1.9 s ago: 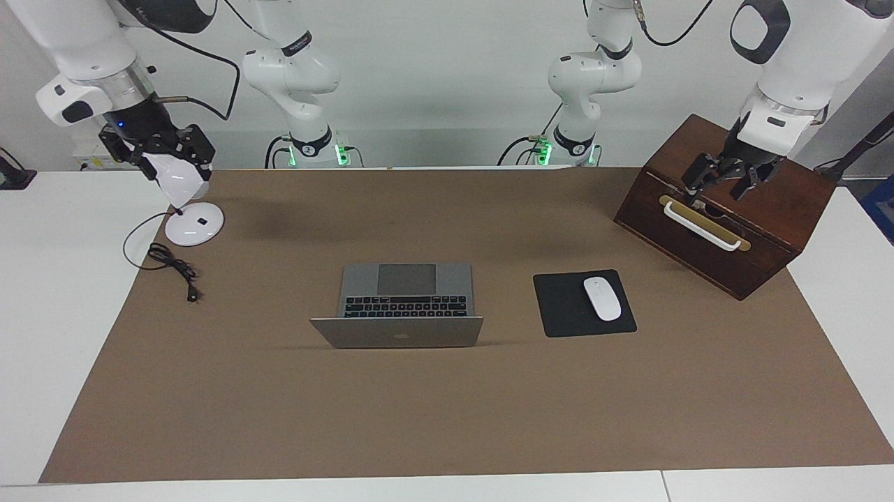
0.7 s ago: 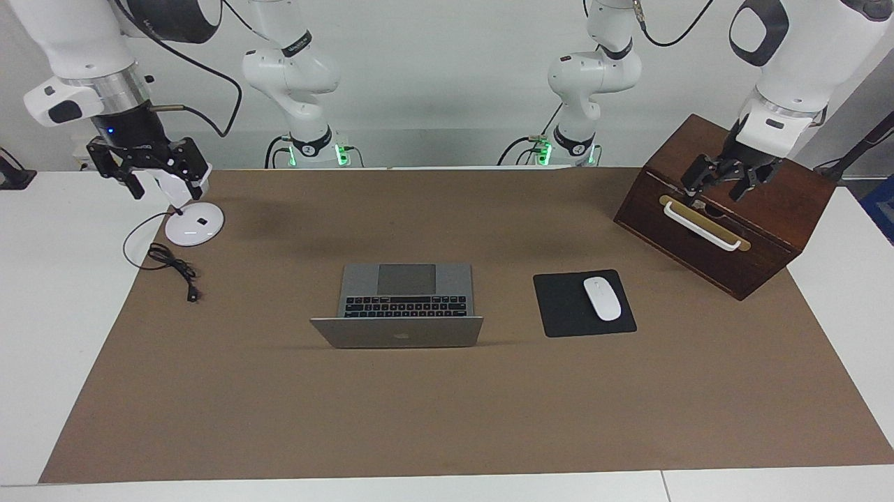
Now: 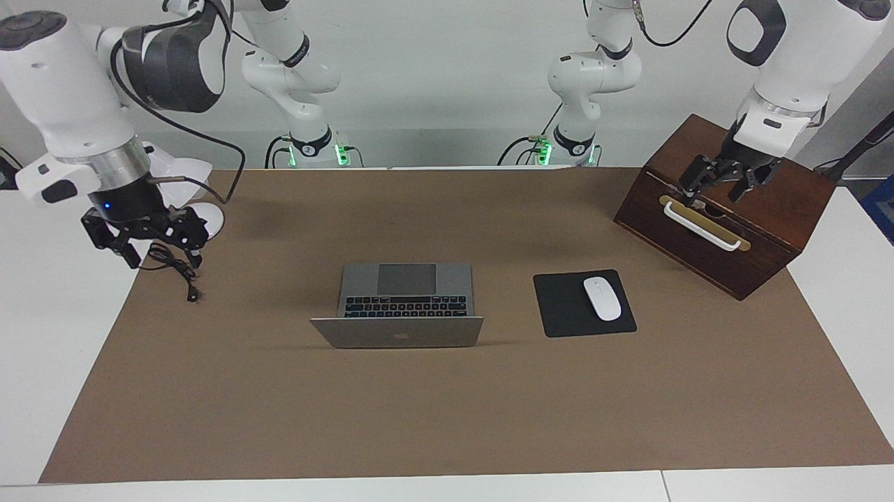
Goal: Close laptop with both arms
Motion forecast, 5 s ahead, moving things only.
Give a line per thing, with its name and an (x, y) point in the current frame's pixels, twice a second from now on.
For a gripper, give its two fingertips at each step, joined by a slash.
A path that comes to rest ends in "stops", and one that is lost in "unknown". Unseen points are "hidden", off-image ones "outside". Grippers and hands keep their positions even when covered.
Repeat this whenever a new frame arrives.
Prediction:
robot's left gripper: (689, 202)/(732, 197) (689, 205)/(733, 200) (697, 211)/(720, 209) (701, 214)/(701, 214) (647, 223)/(648, 223) (579, 228)/(579, 228) (527, 216)/(527, 216) (498, 218)/(499, 218) (473, 239)/(474, 239) (469, 249)/(470, 250) (465, 268)/(465, 268)
robot's right gripper: (138, 265)/(195, 265) (142, 325)/(198, 324) (208, 344)/(228, 344) (247, 344)/(247, 344) (330, 353)/(330, 353) (352, 356)/(352, 356) (354, 358)/(355, 358) (399, 350)/(400, 350) (394, 358)/(395, 358) stops

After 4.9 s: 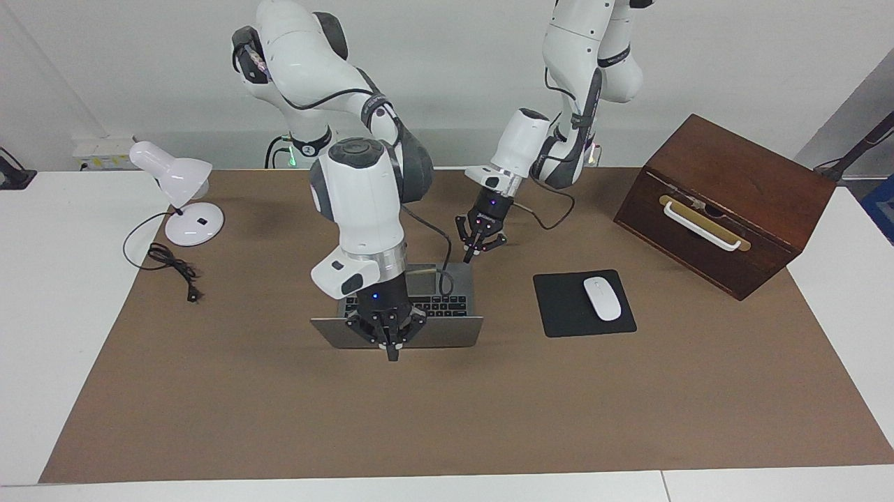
robot's right gripper: (393, 358)/(393, 358) (392, 354)/(393, 354) (382, 334)/(383, 334) (375, 306)/(376, 306) (376, 288)/(376, 288) (374, 276)/(374, 276) (370, 272)/(370, 272) (370, 272)/(371, 272) (372, 276)/(373, 276) (372, 276)/(372, 277) (358, 281)/(359, 281)

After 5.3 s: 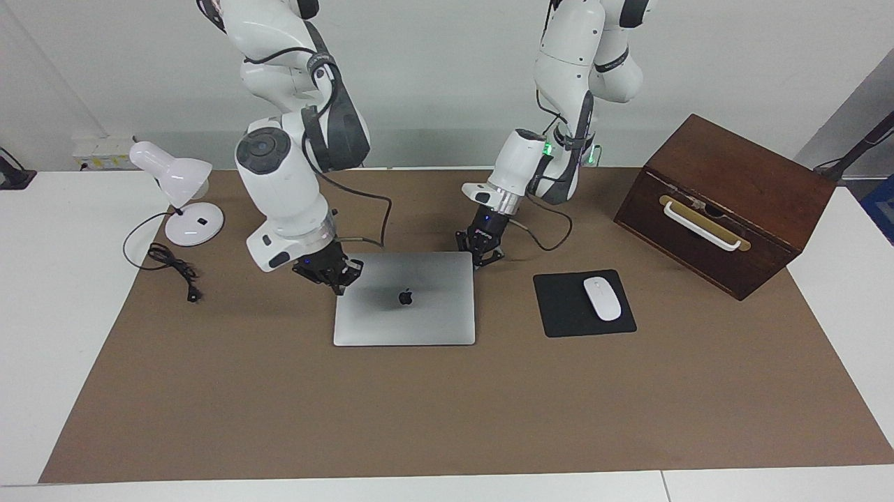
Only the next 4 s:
robot's left gripper: (465, 277)/(466, 278) (466, 277)/(467, 277) (485, 262)/(486, 262) (513, 237)/(514, 237) (553, 226)/(575, 231) (619, 219)/(661, 221) (675, 187)/(719, 186) (700, 184)/(745, 181) (703, 183)/(748, 179)
robot's right gripper: (340, 292)/(340, 292) (260, 294)/(278, 292) (180, 261)/(237, 259) (180, 223)/(236, 220) (176, 204)/(230, 204) (168, 206)/(221, 206) (168, 207)/(222, 206) (174, 206)/(228, 204) (183, 199)/(235, 197)

